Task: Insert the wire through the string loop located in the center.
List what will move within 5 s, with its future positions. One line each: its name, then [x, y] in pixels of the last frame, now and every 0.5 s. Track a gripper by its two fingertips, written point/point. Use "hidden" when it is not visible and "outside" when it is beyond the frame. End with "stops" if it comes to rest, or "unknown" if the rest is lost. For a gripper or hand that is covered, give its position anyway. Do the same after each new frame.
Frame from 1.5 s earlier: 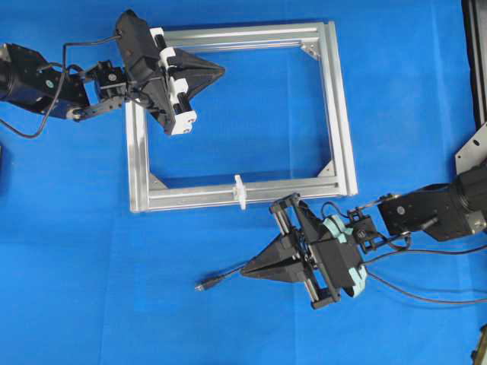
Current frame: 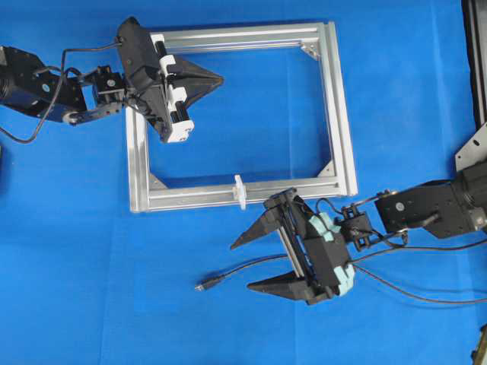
black wire with plug: [342, 265] [342, 263] [341, 262] [341, 260] [341, 259] [342, 255] [345, 252] [345, 252] [345, 252] [345, 252] [361, 245]
robot's right gripper: [252, 295]/[232, 245] [241, 295]/[225, 249] [240, 290]/[226, 249] [233, 270]/[232, 267] [233, 269]/[233, 268] [239, 262]/[239, 261] [242, 259]/[242, 258] [242, 259]/[242, 258] [242, 259]/[242, 258] [242, 260]/[242, 258] [268, 252]/[267, 251]

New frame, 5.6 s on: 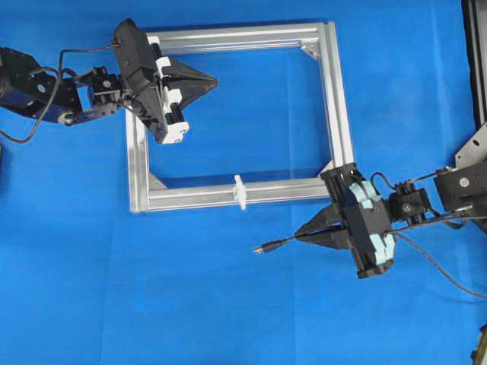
black wire with plug: [382, 236] [380, 222] [378, 207] [377, 195] [377, 195] [377, 195] [377, 195] [375, 196] [365, 201] [351, 207] [349, 208]
robot's right gripper: [300, 240]/[299, 239] [293, 202]/[293, 200] [292, 187]/[292, 185] [292, 187]/[292, 185] [292, 186]/[292, 185] [292, 187]/[292, 185] [292, 187]/[292, 185] [292, 187]/[291, 186] [269, 189]/[269, 188] [247, 190]/[247, 189] [246, 191]/[246, 190]

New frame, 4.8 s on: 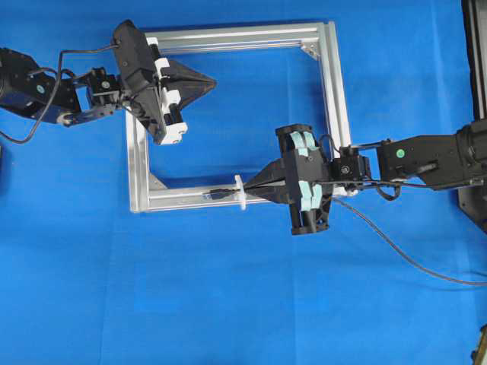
robot's left gripper: [211, 87]/[212, 90] [214, 100]/[215, 103] [211, 164]/[211, 167] [209, 198]/[209, 201] [209, 196]/[209, 202] [211, 173]/[208, 225] [214, 179]/[212, 229] [215, 180]/[214, 229] [217, 180]/[215, 229] [219, 188]/[218, 221] [220, 199]/[220, 206]

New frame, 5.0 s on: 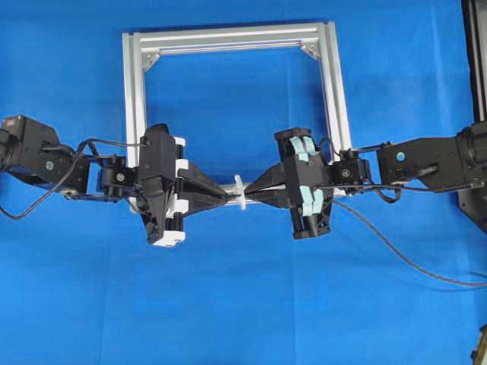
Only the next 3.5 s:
black wire with plug: [350, 211] [350, 212] [350, 213] [332, 224] [301, 233] [284, 232] [287, 231] [294, 235]
robot's left gripper: [220, 199]/[220, 206] [220, 200]/[220, 207] [220, 200]/[220, 207] [197, 199]/[196, 207] [136, 190]/[136, 197] [109, 190]/[108, 197] [110, 186]/[108, 204] [110, 170]/[106, 216]
robot's right gripper: [246, 194]/[246, 192] [247, 201]/[245, 183] [247, 218]/[243, 164] stops

